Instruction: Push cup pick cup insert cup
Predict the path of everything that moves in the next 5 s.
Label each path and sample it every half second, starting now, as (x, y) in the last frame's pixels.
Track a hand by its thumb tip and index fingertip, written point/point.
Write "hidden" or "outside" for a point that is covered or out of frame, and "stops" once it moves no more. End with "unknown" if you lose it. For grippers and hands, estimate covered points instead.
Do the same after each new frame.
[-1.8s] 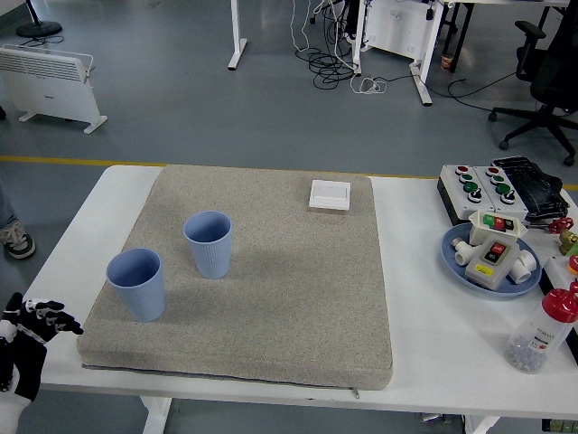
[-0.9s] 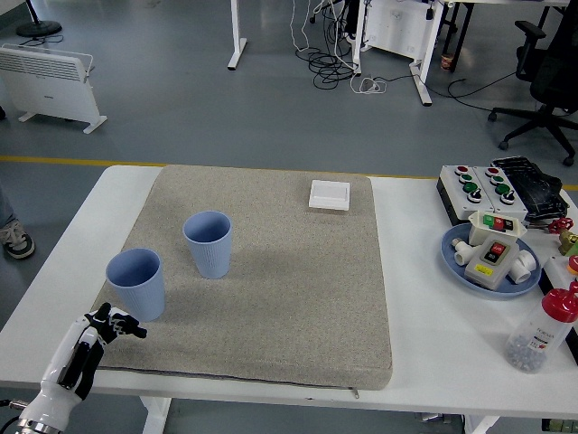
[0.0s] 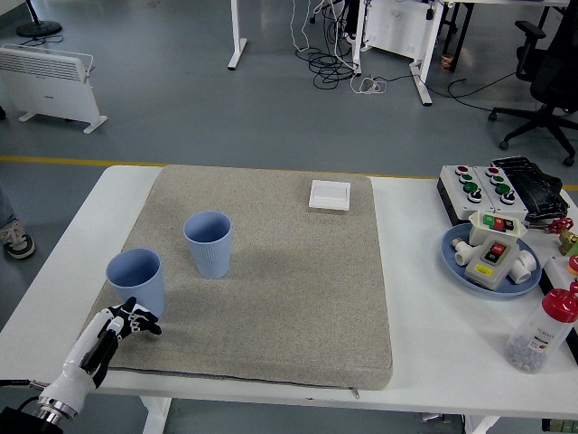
blue ribbed cup: (137, 284) (138, 279) (139, 275) (142, 267) (142, 256) (142, 248) (143, 242) (144, 237) (146, 234) (148, 230) (150, 227)
black and white robot hand: (133, 298)/(157, 319) (136, 290)/(159, 310) (141, 288)/(162, 306) (149, 280)/(169, 298) (155, 270)/(172, 288) (152, 261)/(167, 279) (145, 251)/(160, 270) (145, 243)/(160, 262) (148, 242)/(163, 261) (153, 237)/(166, 257) (157, 231)/(170, 250)

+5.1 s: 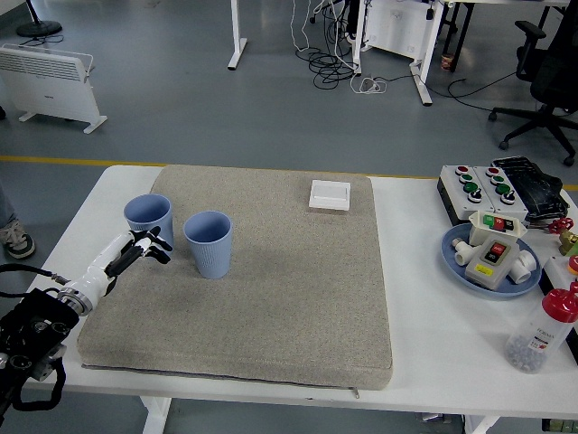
blue ribbed cup: (209, 243) (209, 243) (209, 243) (209, 243) (209, 243) (209, 243) (211, 244) (210, 245) (210, 171) (154, 136) (136, 158)
black and white robot hand: (158, 230)/(171, 249) (157, 223)/(172, 243) (162, 211)/(176, 231) (194, 134)/(203, 158) (256, 223)/(247, 186) (232, 262)/(232, 209) (213, 259)/(233, 216) (213, 259)/(231, 215) (213, 187)/(232, 137) (160, 153)/(174, 102) (144, 173)/(156, 126)

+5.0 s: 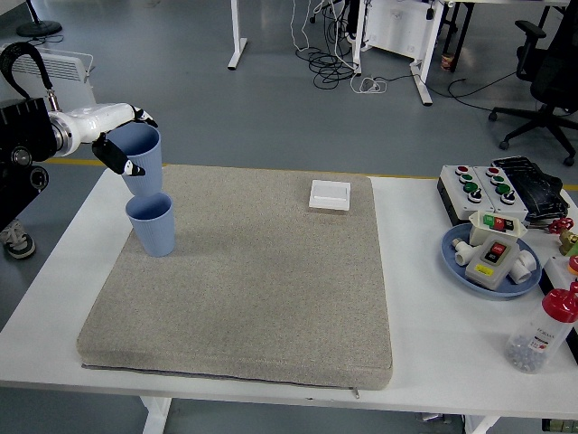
blue ribbed cup: (136, 158) (142, 175) (138, 184) (144, 193) (149, 215) stops
black and white robot hand: (144, 173)/(156, 126) (147, 188)/(161, 143) (144, 195)/(156, 151) (153, 194)/(153, 153) (166, 178)/(154, 132) (170, 84)/(166, 60) (48, 98)/(76, 108) (8, 223)/(25, 195) (0, 252)/(31, 216) stops

